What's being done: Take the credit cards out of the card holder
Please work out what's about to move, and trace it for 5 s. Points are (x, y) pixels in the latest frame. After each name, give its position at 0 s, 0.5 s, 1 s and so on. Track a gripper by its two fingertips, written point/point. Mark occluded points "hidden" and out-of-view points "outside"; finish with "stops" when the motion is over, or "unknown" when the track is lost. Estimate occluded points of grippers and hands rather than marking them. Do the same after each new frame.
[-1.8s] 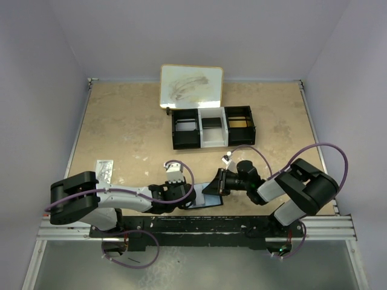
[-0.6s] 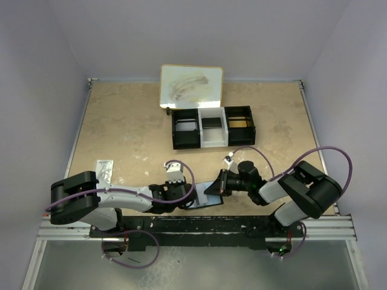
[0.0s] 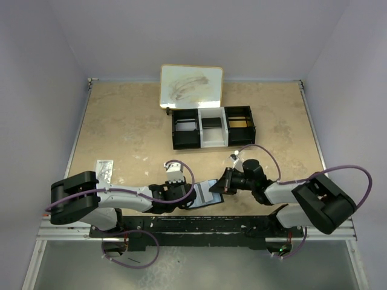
grey credit card with dark stripe: (207, 192) (208, 192) (208, 192) (208, 191) (209, 190) (209, 190) (209, 190) (209, 190) (209, 190) (209, 186) (212, 175)
robot's left gripper: (187, 192)/(188, 192) (182, 192)/(184, 192) (192, 189)/(196, 189) (196, 193)/(198, 194) (196, 193)/(197, 193) (195, 193)/(196, 193) (191, 192)/(194, 192) (200, 191)/(204, 191) (200, 194)/(202, 194) (197, 193)/(199, 194) (189, 192)/(192, 192)
robot's right gripper: (209, 189)/(209, 189) (211, 190)/(211, 190) (210, 189)/(210, 189) (210, 189)/(210, 189) (208, 188)/(208, 188) (210, 187)/(210, 187) (210, 188)/(210, 188) (210, 188)/(210, 188) (210, 188)/(210, 188) (208, 190)/(208, 190) (215, 176)/(215, 176)

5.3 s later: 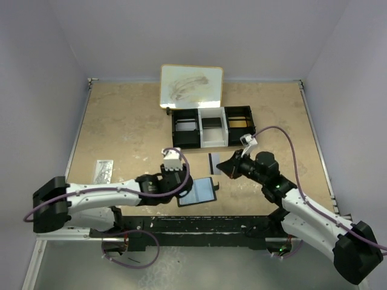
grey credit card with dark stripe: (215, 164) (207, 132) (185, 120) hidden hidden hidden hidden hidden (187, 125) stops
robot's left gripper: (178, 178)/(190, 178) (137, 160)/(152, 153) (133, 164)/(148, 157) (125, 159)/(141, 153) (123, 159)/(140, 153) (123, 160)/(140, 153) (123, 160)/(141, 153) (123, 160)/(141, 154) (121, 159)/(139, 153) (117, 159)/(134, 151) (117, 159)/(135, 151)
robot's right gripper: (217, 165)/(217, 165) (210, 134)/(210, 134) (190, 122)/(190, 122) (187, 123)/(187, 123) (188, 121)/(188, 121) (189, 123)/(189, 119) (188, 128)/(188, 118) (188, 123)/(195, 109) (182, 165)/(197, 159) (182, 189)/(198, 185) (179, 191)/(193, 187)

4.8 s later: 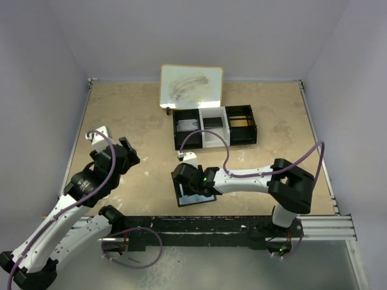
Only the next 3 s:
robot's right gripper: (178, 191)/(193, 187) (182, 190)/(191, 188) (179, 189)/(195, 186) (187, 192)/(206, 188) (190, 190)/(210, 187) (191, 188)/(212, 185) (197, 189)/(211, 187)

